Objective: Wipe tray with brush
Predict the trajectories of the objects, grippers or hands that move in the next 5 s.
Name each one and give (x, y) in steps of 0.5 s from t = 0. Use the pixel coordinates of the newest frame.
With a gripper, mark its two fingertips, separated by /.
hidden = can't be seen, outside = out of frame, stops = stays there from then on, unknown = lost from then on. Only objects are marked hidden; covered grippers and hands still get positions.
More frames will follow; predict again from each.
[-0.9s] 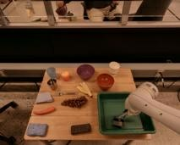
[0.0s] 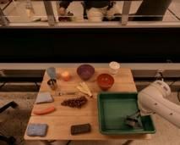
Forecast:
black-handled dish brush: (134, 118) (134, 116) (132, 111) (130, 104) (129, 104) (119, 102) (115, 103) (113, 105) stops
robot's right gripper: (141, 109)/(141, 107) (144, 108)/(143, 106) (138, 102)/(138, 101) (135, 93)/(134, 92) (133, 94)/(133, 93) (125, 97)/(125, 96) (117, 97)/(117, 96) (110, 100)/(109, 98) (116, 102)/(115, 100) (115, 104)/(114, 103) (119, 106)/(118, 105)

